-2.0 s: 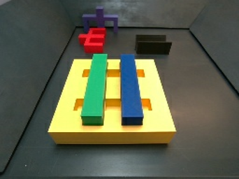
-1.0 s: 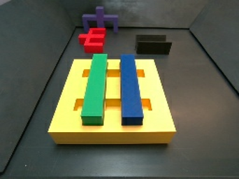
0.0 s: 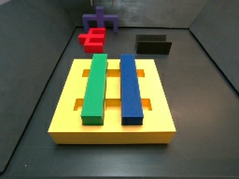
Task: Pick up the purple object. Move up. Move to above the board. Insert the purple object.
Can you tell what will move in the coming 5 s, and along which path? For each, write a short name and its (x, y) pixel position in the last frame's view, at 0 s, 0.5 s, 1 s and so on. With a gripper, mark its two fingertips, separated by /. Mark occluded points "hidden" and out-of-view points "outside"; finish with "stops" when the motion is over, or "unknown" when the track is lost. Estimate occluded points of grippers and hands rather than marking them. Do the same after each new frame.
robot gripper: (92, 5)/(113, 5) (90, 10)/(111, 10) (90, 11)/(111, 12) (93, 12)/(108, 12) (96, 12)/(105, 12) (96, 11)/(104, 12) (95, 11)/(104, 11) (96, 8)/(104, 8) outside outside outside

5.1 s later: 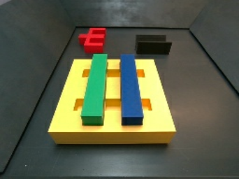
purple three-legged block: hidden hidden (114, 1) (120, 4) (118, 33) (115, 62) (111, 69) (113, 69) (113, 66) (113, 69) (112, 71)

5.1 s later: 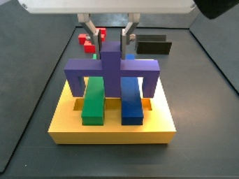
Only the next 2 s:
purple three-legged block: (112, 71) (111, 78) (112, 81) (112, 85) (112, 90)
robot gripper: (99, 59)/(122, 59) (100, 67)/(122, 67) (100, 71)/(122, 71) (101, 74)/(123, 75) (102, 79)/(123, 80)

